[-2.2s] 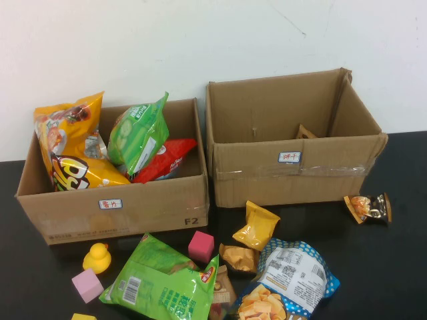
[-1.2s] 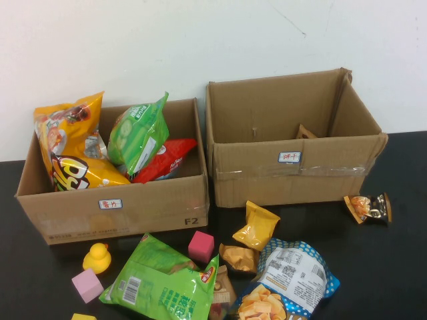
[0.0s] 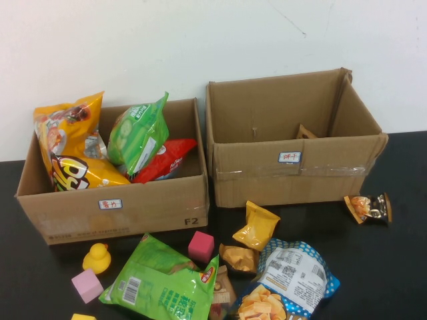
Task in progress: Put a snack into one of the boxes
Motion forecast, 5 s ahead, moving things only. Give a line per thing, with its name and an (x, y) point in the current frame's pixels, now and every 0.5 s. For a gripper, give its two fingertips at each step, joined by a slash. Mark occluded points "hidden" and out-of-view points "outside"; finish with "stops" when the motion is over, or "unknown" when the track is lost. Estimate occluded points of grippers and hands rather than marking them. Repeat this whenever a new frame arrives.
small orange and black snack packet: (368, 208) (368, 208) (368, 208) (368, 208) (368, 208) (367, 208) (363, 207) (357, 205) (351, 204) (338, 184) (319, 150)
robot's right gripper: outside outside outside (393, 206)/(426, 206) (381, 183)/(409, 183) (363, 177)/(388, 176) (354, 193)/(372, 193) (349, 206)/(351, 206) (339, 212)/(340, 212) (352, 105)/(353, 105) (310, 73)/(327, 74)

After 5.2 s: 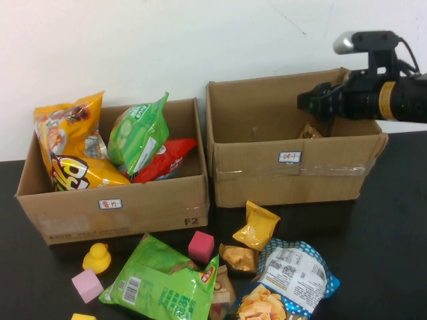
green Lay's chip bag with barcode: (163, 283) (163, 283) (163, 283) (163, 283) (163, 283) (161, 282) (159, 281) (161, 280) (163, 280) (177, 260) (190, 239)
small golden-brown snack packet: (240, 258) (240, 258) (240, 258) (240, 258) (240, 258) (240, 258) (242, 257) (244, 257) (247, 256) stops
robot's left gripper: outside outside (72, 291)/(72, 291) (83, 280)/(83, 280) (141, 269)/(153, 311) (181, 271)/(188, 316) (184, 303)/(185, 316) (170, 264)/(184, 309) (170, 256)/(183, 301) (171, 264)/(178, 286) (188, 260)/(188, 262)
robot's right gripper: (287, 94)/(311, 92) (300, 14)/(303, 13) (328, 51)/(329, 50) (417, 161)/(417, 161) (387, 212)/(387, 212) (388, 218)/(388, 218) (388, 221)/(388, 221) (389, 224)/(389, 224) (389, 223)/(389, 223) (388, 222)/(388, 222) (387, 219)/(387, 219)

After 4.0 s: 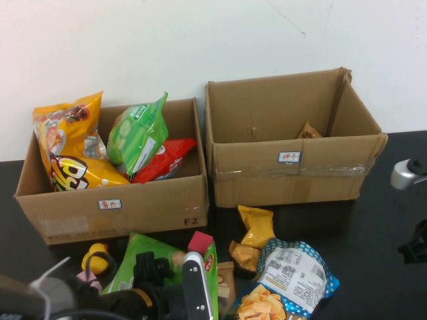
green Lay's chip bag with barcode: (163, 280) (177, 260) (190, 239) (204, 219) (118, 26) (115, 18) (137, 54) (158, 90) (167, 105) stops
green cucumber chip bag with white strip: (138, 136) (138, 136) (138, 136) (138, 136) (138, 136) (136, 138) (131, 143) (127, 148) hidden hidden (125, 150)
robot's left gripper: (170, 256)/(183, 301) (171, 264)/(178, 286) (188, 260)/(188, 262) (174, 200)/(176, 201) (52, 14)/(53, 15) (95, 22)/(96, 23) (58, 37)/(91, 66) outside outside outside (245, 35)/(245, 35)
robot's right gripper: (389, 223)/(389, 223) (388, 222)/(388, 222) (387, 219)/(387, 219) (387, 217)/(387, 217) (384, 211)/(384, 211) (382, 210)/(382, 210) (382, 211)/(382, 211) (389, 199)/(389, 199) (407, 178)/(407, 178) outside outside

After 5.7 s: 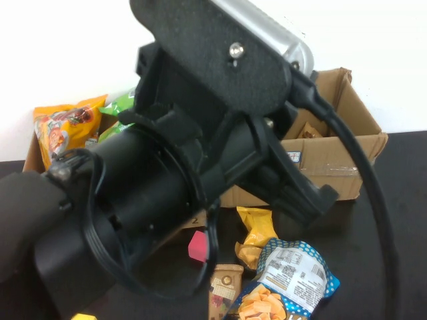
robot's left gripper: (234, 33)/(234, 33) (15, 36)/(16, 36) outside outside outside outside outside stops

